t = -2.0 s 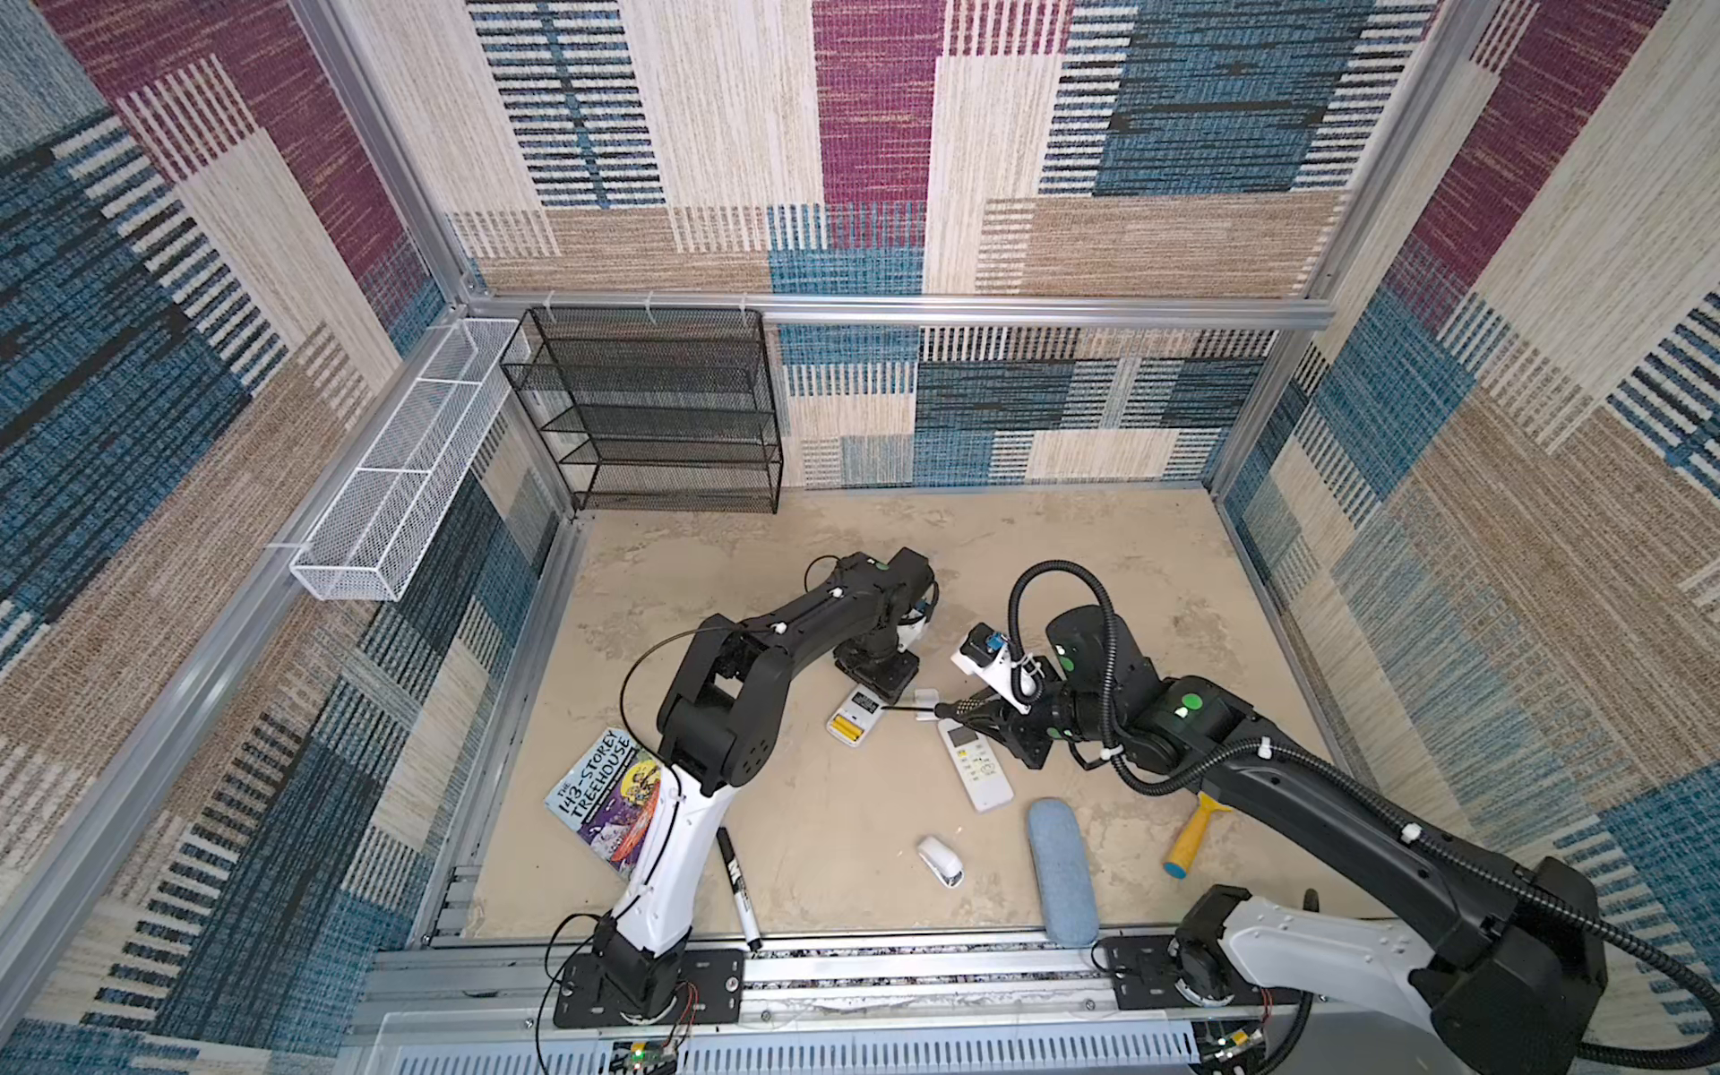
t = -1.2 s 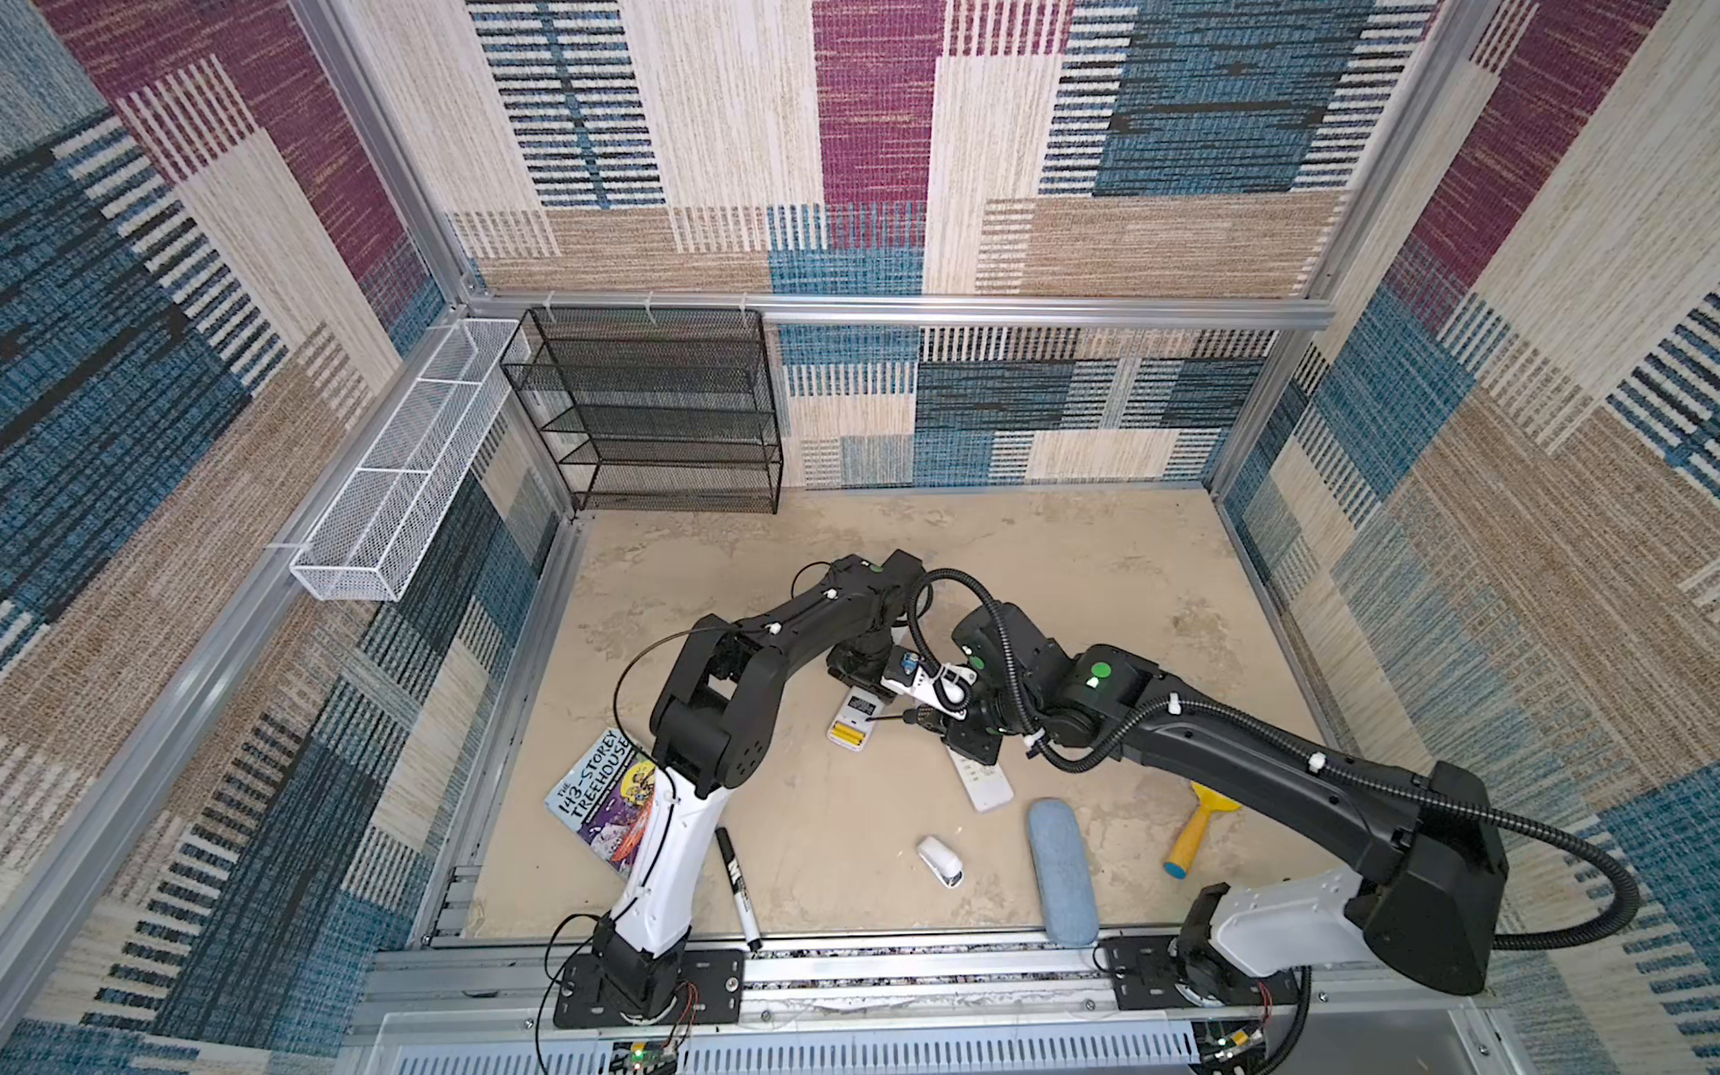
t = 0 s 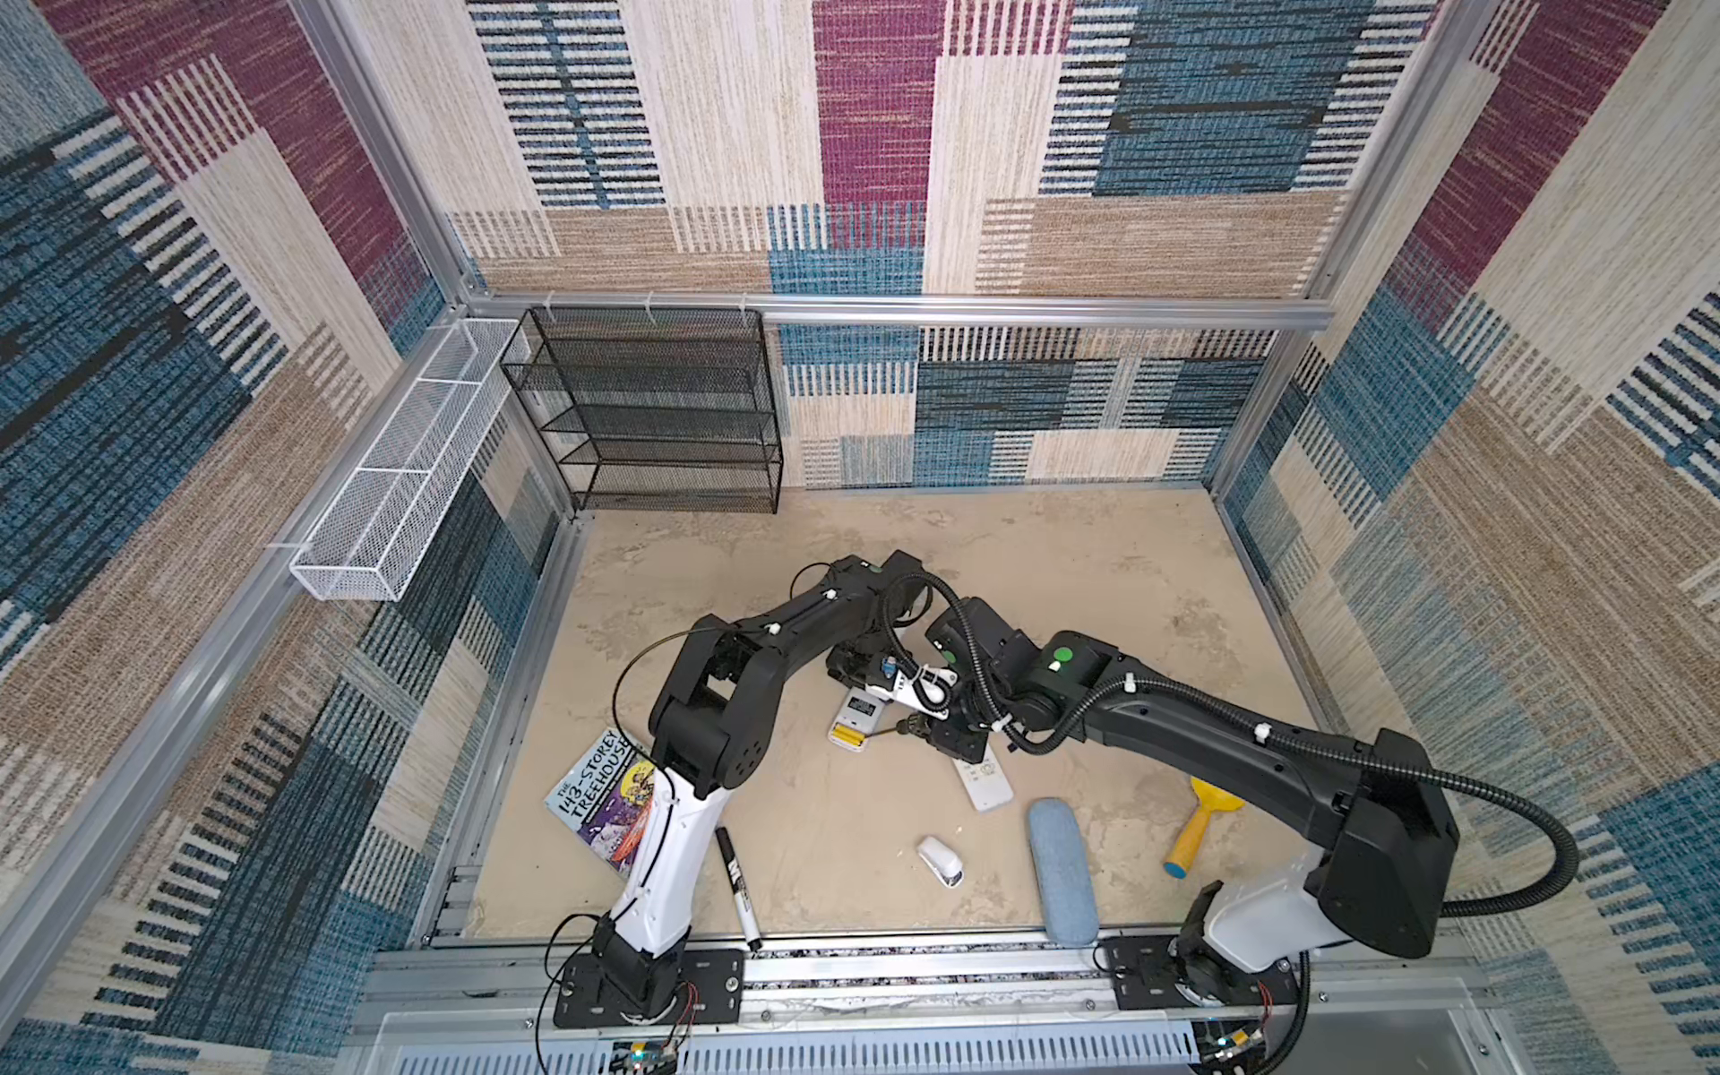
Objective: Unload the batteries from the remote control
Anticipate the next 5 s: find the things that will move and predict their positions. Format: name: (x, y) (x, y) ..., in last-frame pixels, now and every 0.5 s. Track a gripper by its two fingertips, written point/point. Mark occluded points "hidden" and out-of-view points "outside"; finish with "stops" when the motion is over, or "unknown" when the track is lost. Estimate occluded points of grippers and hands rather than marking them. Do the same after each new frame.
black and yellow screwdriver: (919, 728) (917, 733) (914, 738) (906, 750) (901, 754) stops
robot's right gripper: (917, 732)/(921, 716) (914, 730)/(918, 714) (921, 746)/(927, 731) (922, 769)/(930, 755) (926, 778)/(936, 766) (929, 784)/(939, 773) (931, 785)/(941, 774) (930, 791)/(940, 780) stops

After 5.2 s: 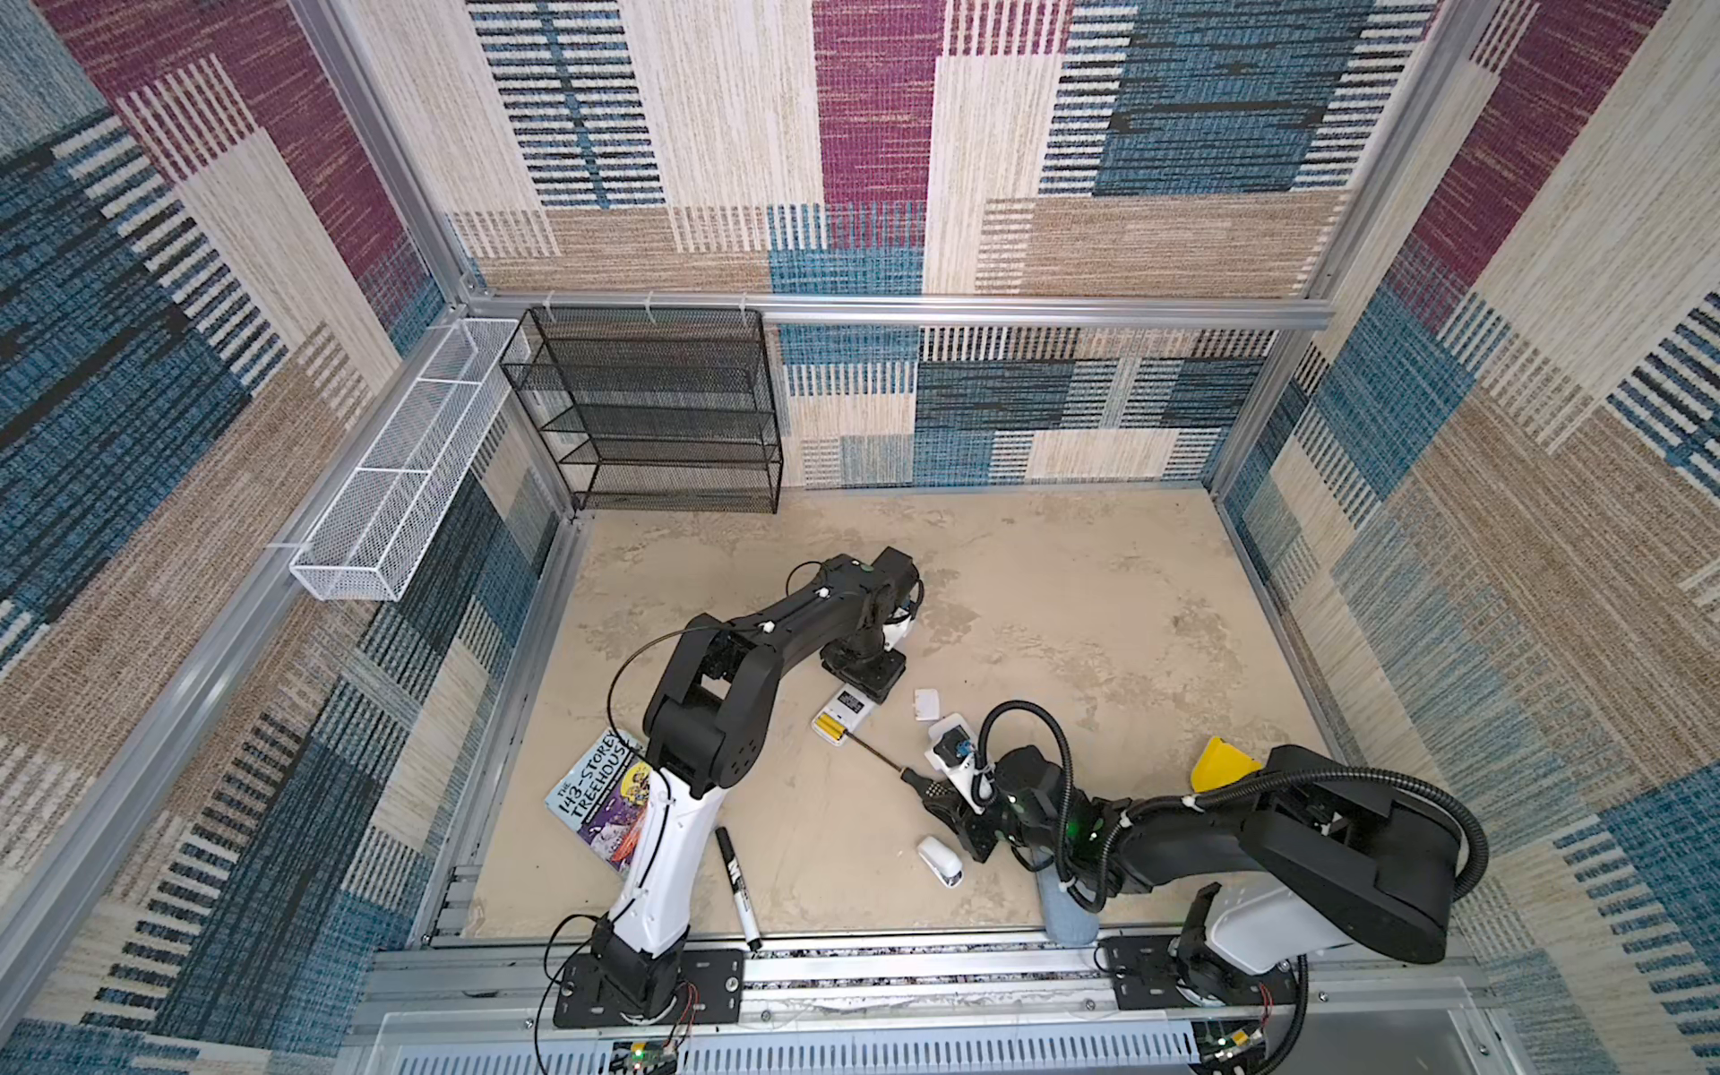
yellow battery: (828, 728) (820, 766) (813, 804) (790, 868) (776, 881) (779, 840) (788, 795) (796, 763) (797, 761) (794, 777) (789, 792)
yellow battery: (833, 723) (836, 725) (838, 728) (838, 728) (838, 728) (838, 728) (842, 729) (849, 730) (857, 727) (864, 721) (869, 714)
black and yellow screwdriver: (895, 766) (874, 757) (853, 749) (814, 856) (813, 886) (815, 850) (820, 818) (828, 798) (838, 786) (848, 773) (866, 760)
robot's left gripper: (848, 694)/(877, 712) (848, 694)/(878, 711) (847, 693)/(878, 709) (848, 690)/(879, 701) (847, 690)/(878, 702) (847, 690)/(878, 702) (846, 687)/(879, 698) (818, 665)/(863, 680) (794, 653)/(847, 668) (777, 645)/(828, 657) (755, 660)/(801, 670)
robot's right gripper: (926, 801)/(936, 788) (919, 771)/(929, 757) (905, 769)/(914, 755) (880, 903)/(879, 885) (867, 905)/(867, 887) (866, 867)/(869, 850) (863, 839)/(868, 824) (865, 824)/(871, 810) (875, 816)/(882, 802) (883, 796)/(891, 783) (897, 778)/(907, 766)

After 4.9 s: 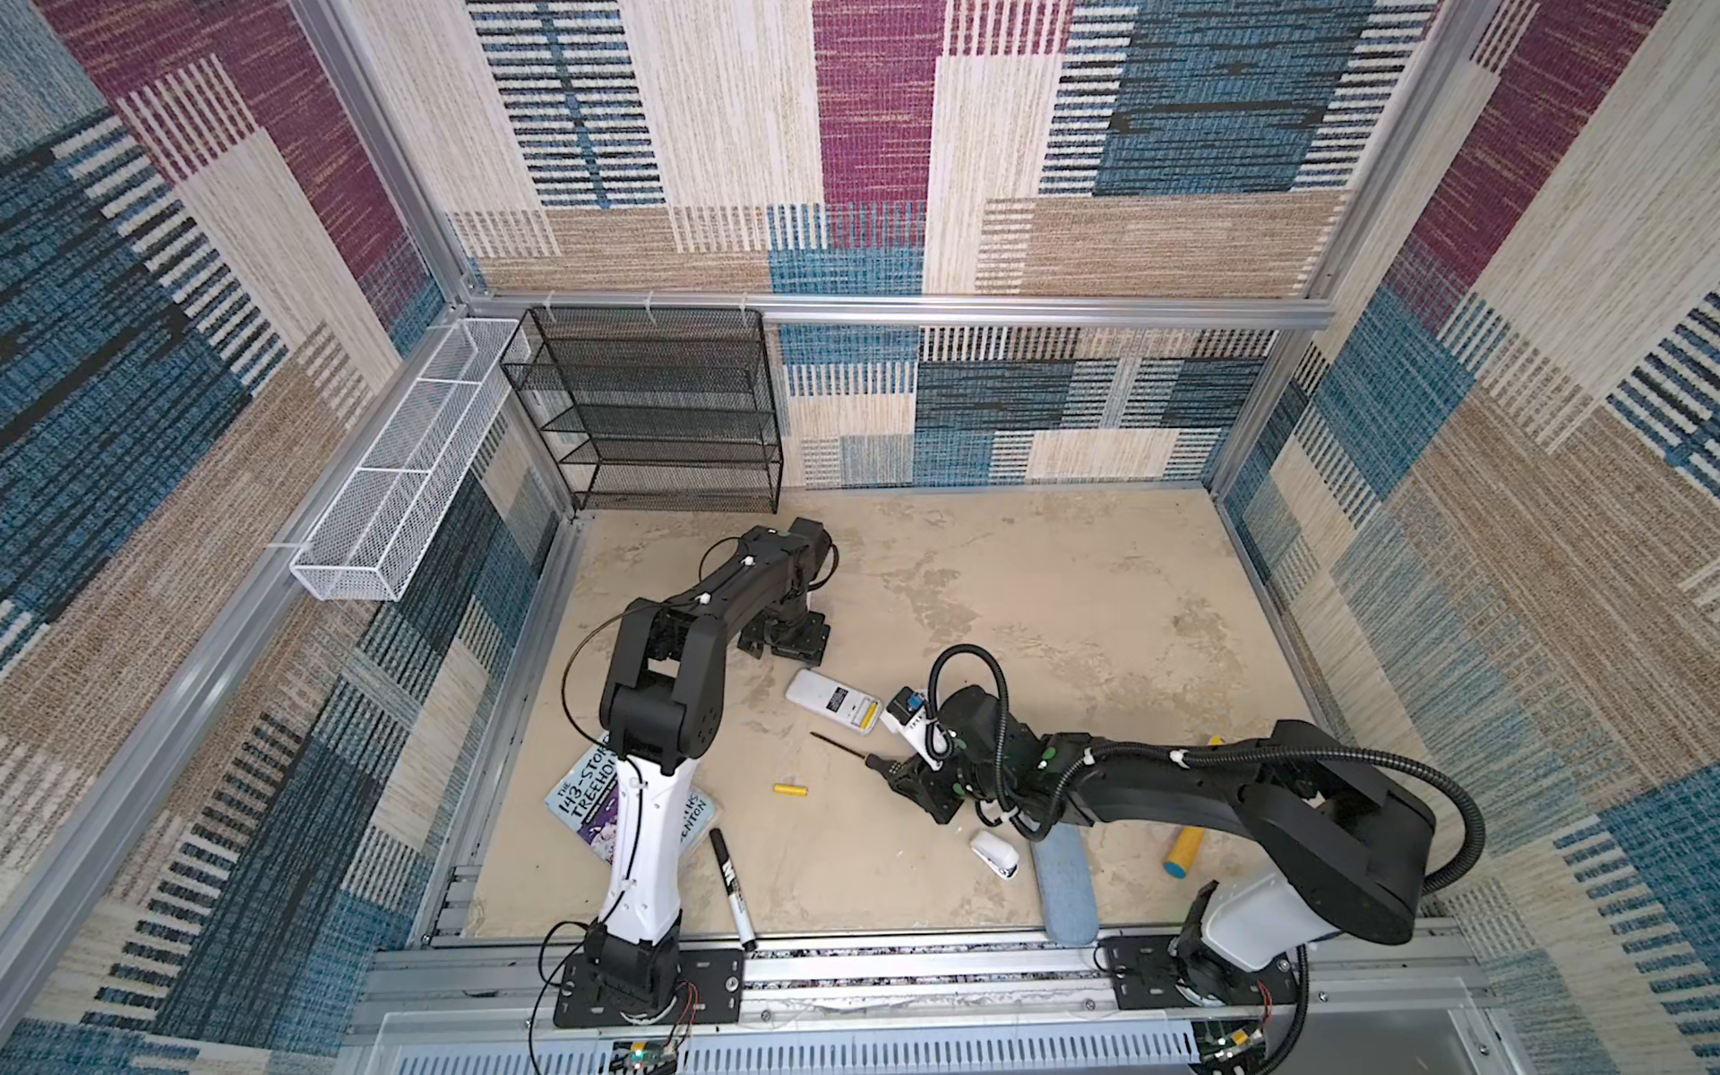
yellow battery: (790, 787) (787, 811) (782, 836) (782, 822) (795, 782) (808, 752) stops
black and yellow screwdriver: (865, 758) (864, 781) (841, 857) (830, 833) (828, 798) (840, 783) (856, 772) stops
robot's left gripper: (760, 657)/(807, 667) (752, 664)/(797, 674) (752, 664)/(796, 674) (751, 665)/(795, 674) (753, 668)/(796, 677) (740, 683)/(781, 691) (741, 681)/(787, 687) (760, 650)/(806, 655) (762, 663)/(806, 668) stops
robot's right gripper: (893, 784)/(903, 772) (893, 807)/(899, 792) (886, 873)/(888, 856) (874, 849)/(878, 833) (864, 821)/(871, 807) (874, 808)/(882, 795) (888, 800)/(896, 787) stops

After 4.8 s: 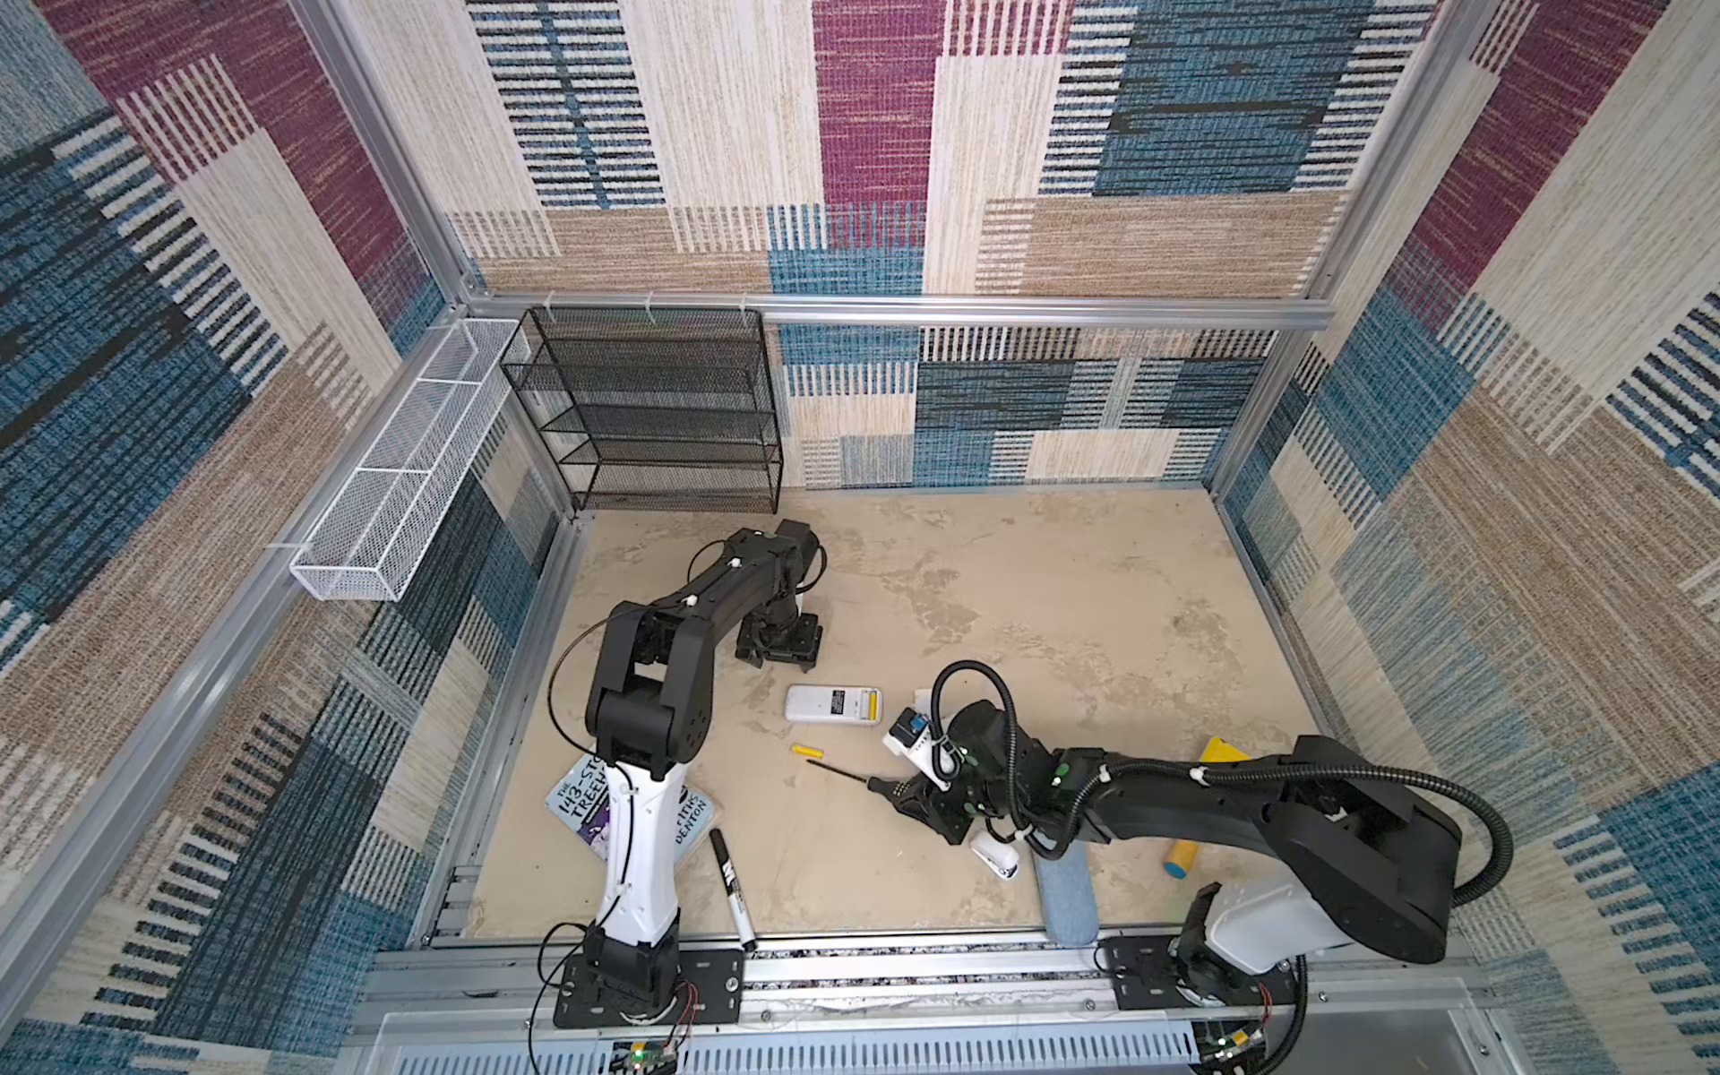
yellow battery: (871, 704) (871, 704) (871, 704) (871, 704) (868, 677) (853, 662) hidden (863, 666) hidden hidden hidden
black and yellow screwdriver: (865, 779) (867, 781) (873, 787) (896, 776) (913, 727) (926, 703) (925, 686) (914, 693) (907, 690) stops
robot's left gripper: (762, 664)/(806, 669) (762, 665)/(806, 671) (762, 666)/(805, 672) (762, 666)/(805, 672) (760, 670)/(803, 676) (763, 654)/(810, 659) (810, 689)/(863, 702) (813, 711)/(858, 723) (819, 714)/(854, 726) stops
robot's right gripper: (896, 806)/(905, 793) (897, 809)/(906, 795) (905, 815)/(912, 802) (924, 809)/(934, 797) (928, 753)/(941, 746) (937, 728)/(951, 721) (936, 711)/(950, 704) (928, 719)/(941, 712) (920, 716)/(933, 709) stops

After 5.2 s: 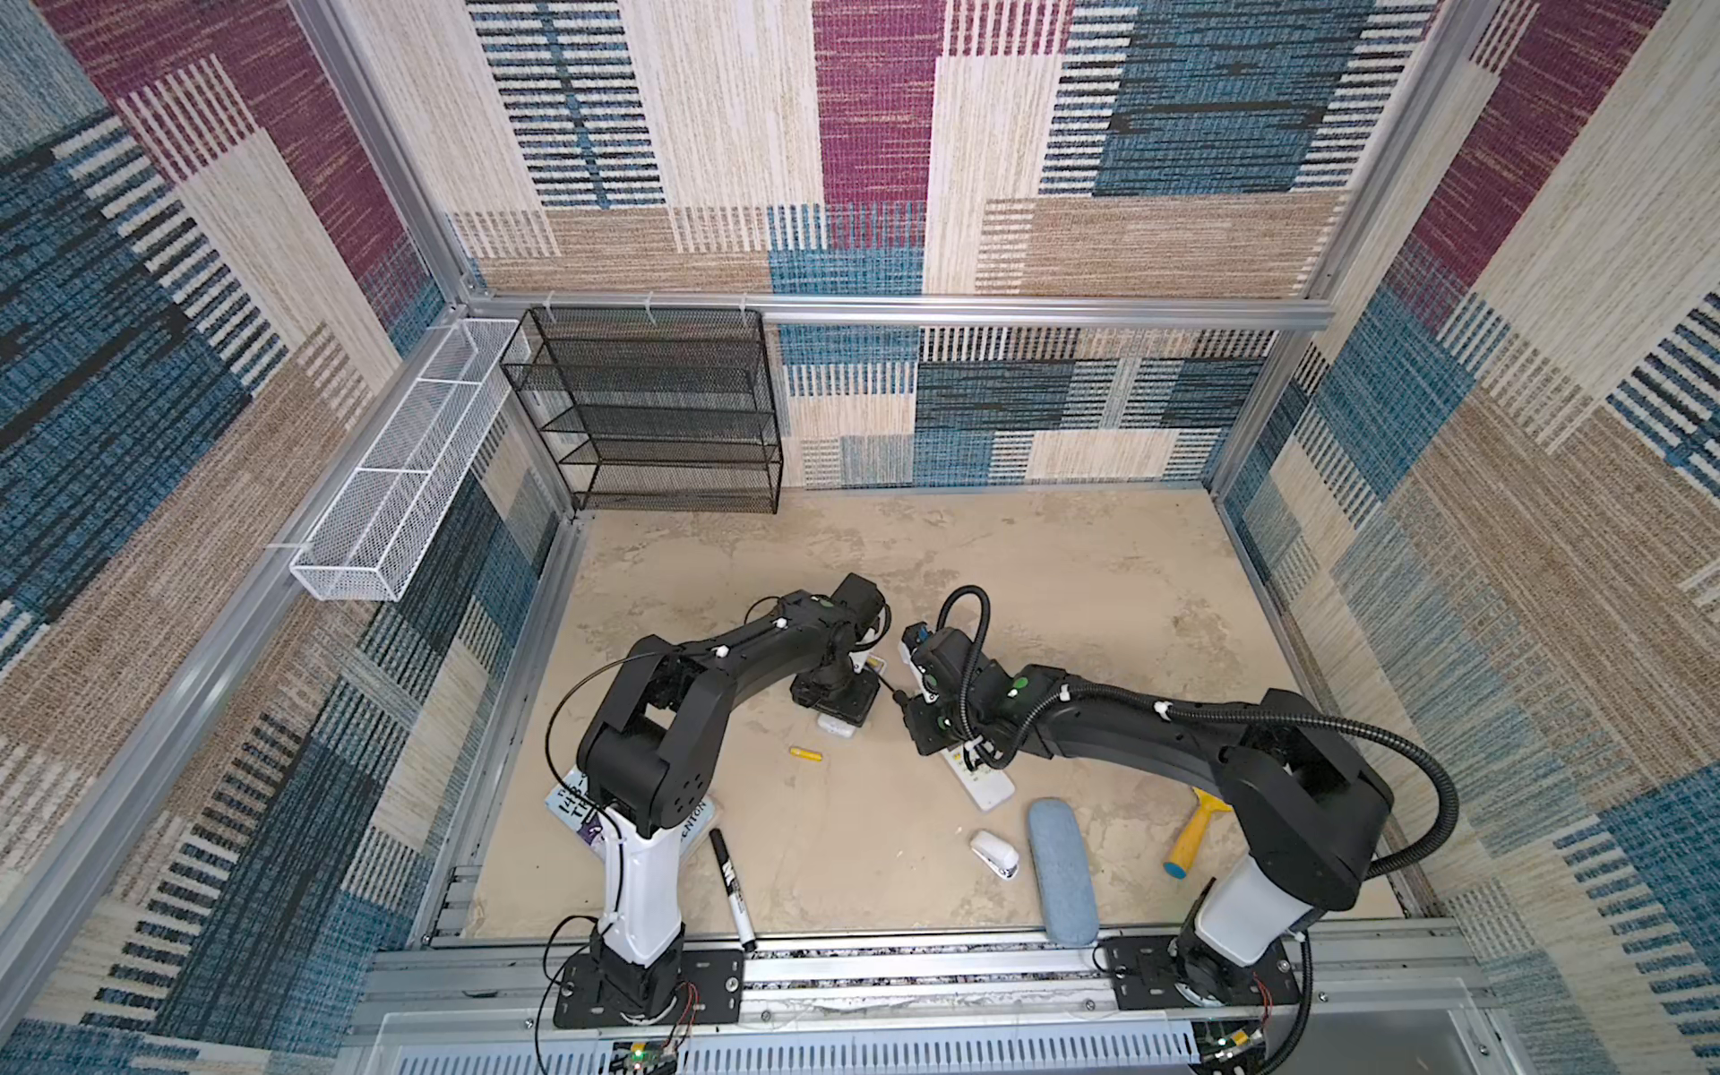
white remote with open battery compartment: (852, 696) (853, 698) (854, 701) (855, 704) (855, 709) (855, 709) (855, 709) (846, 695) (825, 661) stops
yellow battery: hidden hidden hidden (876, 672) (880, 679) (885, 668) (891, 633) (901, 614) (895, 616) stops
black and yellow screwdriver: (900, 699) (910, 700) (913, 702) (916, 704) (916, 709) (922, 694) (945, 639) (944, 625) (933, 634) stops
robot's left gripper: (829, 708)/(863, 721) (831, 707)/(865, 722) (828, 713)/(861, 729) (826, 713)/(859, 731) (826, 719)/(858, 737) (825, 719)/(857, 737) (825, 719)/(857, 737) (821, 698)/(853, 716) (799, 674)/(833, 688) (786, 668)/(835, 688) (785, 648)/(843, 672)
robot's right gripper: (908, 721)/(923, 715) (917, 715)/(931, 708) (921, 726)/(935, 720) (920, 727)/(933, 721) (919, 729)/(933, 723) (924, 725)/(937, 719) (963, 642)/(978, 640) (948, 650)/(960, 647) stops

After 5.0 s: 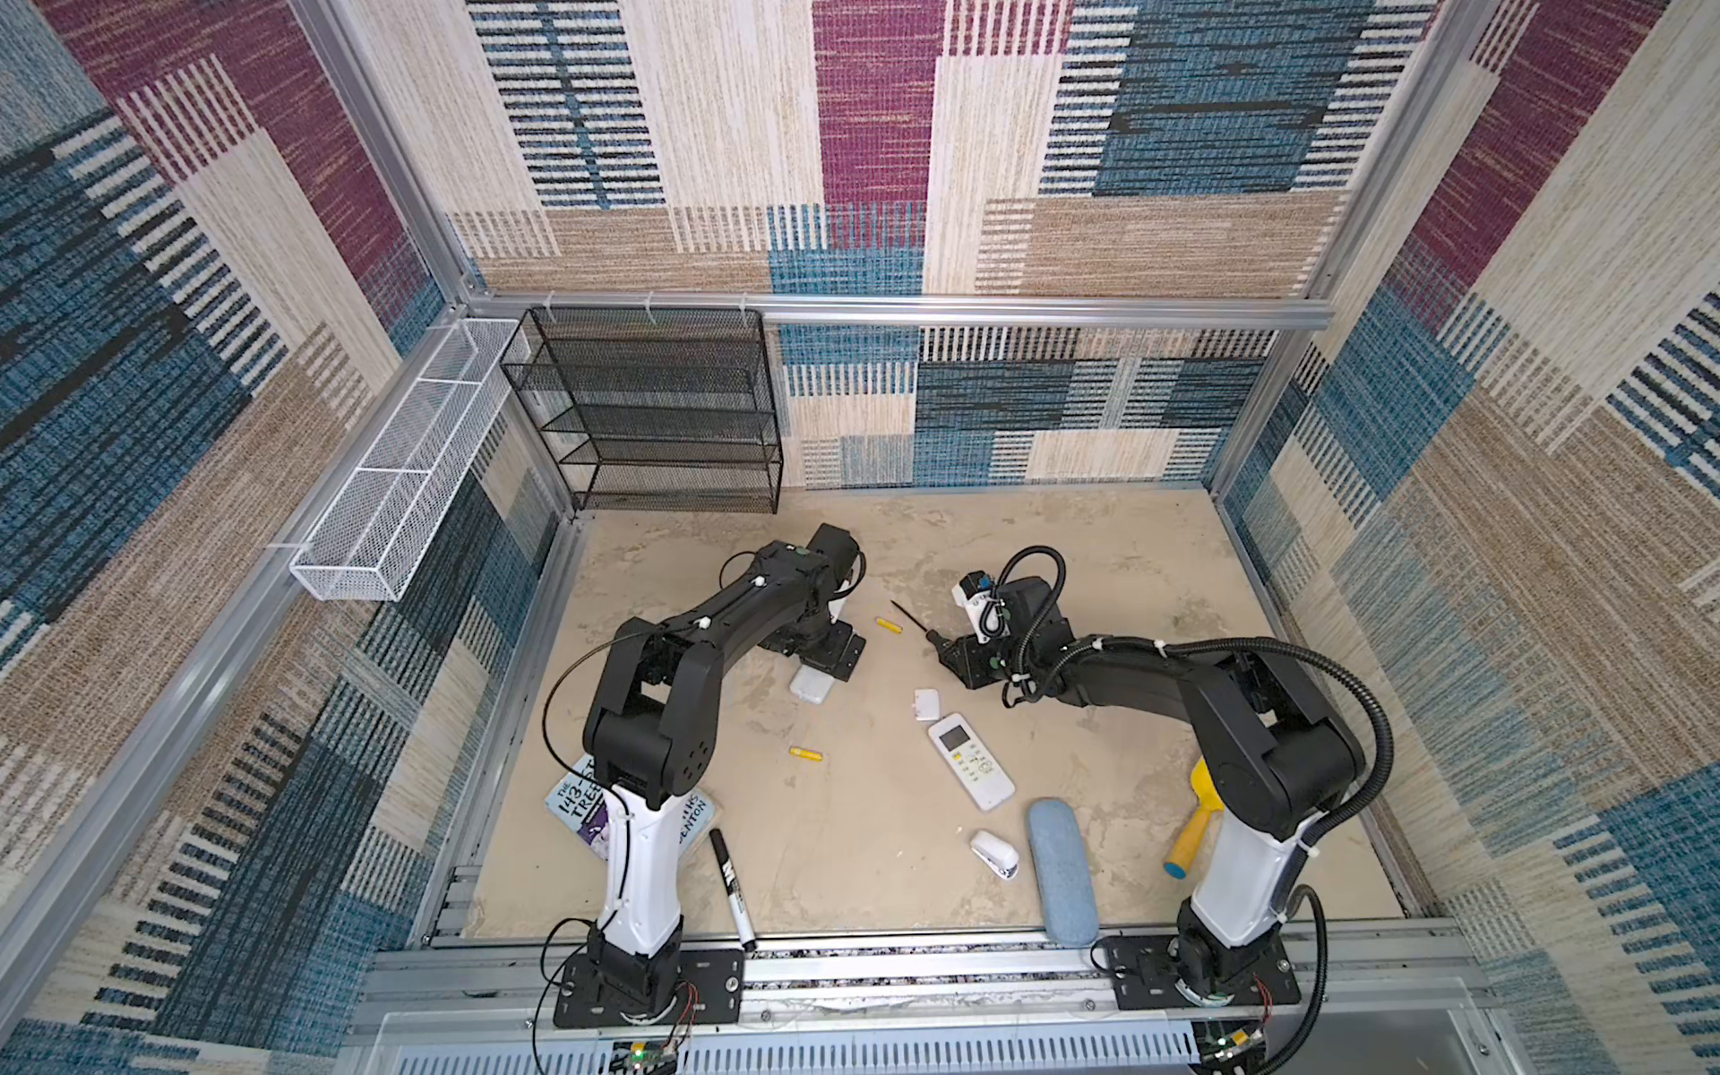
robot's left gripper: (785, 649)/(843, 673) (791, 627)/(851, 650) (793, 634)/(854, 657) (810, 631)/(864, 668) (878, 637)/(904, 703) (965, 699)/(942, 769) (985, 727)/(948, 782) (987, 740)/(958, 780) (986, 737)/(964, 769) (966, 697)/(951, 735) (918, 665)/(919, 707)
robot's right gripper: (943, 658)/(954, 654) (939, 658)/(950, 654) (935, 654)/(964, 647) (945, 647)/(999, 635) (994, 602)/(1059, 605) (1023, 601)/(1089, 604) (1033, 622)/(1096, 624) (1037, 629)/(1099, 632) (1038, 630)/(1100, 633) (1040, 625)/(1098, 629) (1001, 660)/(1030, 650)

